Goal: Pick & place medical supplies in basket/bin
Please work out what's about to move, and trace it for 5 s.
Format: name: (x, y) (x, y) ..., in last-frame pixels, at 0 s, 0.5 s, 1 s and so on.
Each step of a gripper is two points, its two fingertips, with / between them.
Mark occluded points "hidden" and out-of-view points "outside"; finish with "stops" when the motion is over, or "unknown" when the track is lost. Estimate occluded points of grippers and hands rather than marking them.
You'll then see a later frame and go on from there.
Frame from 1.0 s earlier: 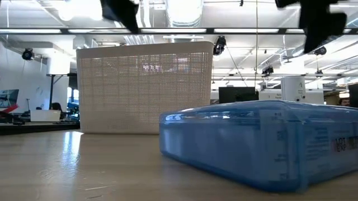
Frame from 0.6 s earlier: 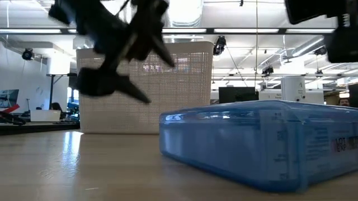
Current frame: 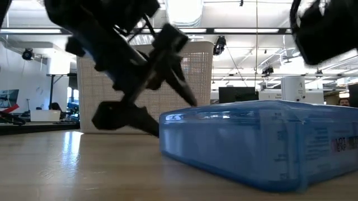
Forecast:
blue translucent plastic first aid box: (267, 143) (268, 142) (266, 138) (251, 117) (236, 97) hidden hidden hidden hidden hidden hidden
robot's left gripper: (171, 131)/(195, 101) (205, 144)/(232, 108) (216, 118)/(242, 70) (236, 91)/(260, 39) (228, 83)/(240, 58) outside (150, 31)/(157, 25) (122, 41)/(135, 39) outside outside outside
robot's right gripper: outside (335, 97)/outside (291, 116)/(344, 175) (285, 119)/(327, 173) (289, 99)/(312, 151) (335, 104)/(342, 135) (297, 72)/(308, 107) (304, 80)/(315, 112) (291, 47)/(292, 82) outside outside

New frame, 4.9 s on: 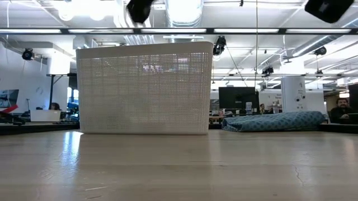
robot's left gripper: outside (111, 9)/outside (90, 37)/(80, 15) (91, 59)/(86, 42) (91, 67)/(90, 50) (92, 79)/(93, 64) (91, 92)/(93, 79) (89, 101)/(92, 89) stops
robot's right gripper: outside outside outside outside/(292, 17) (321, 2)/(292, 32) (309, 6)/(284, 32) (295, 35)/(279, 58) stops

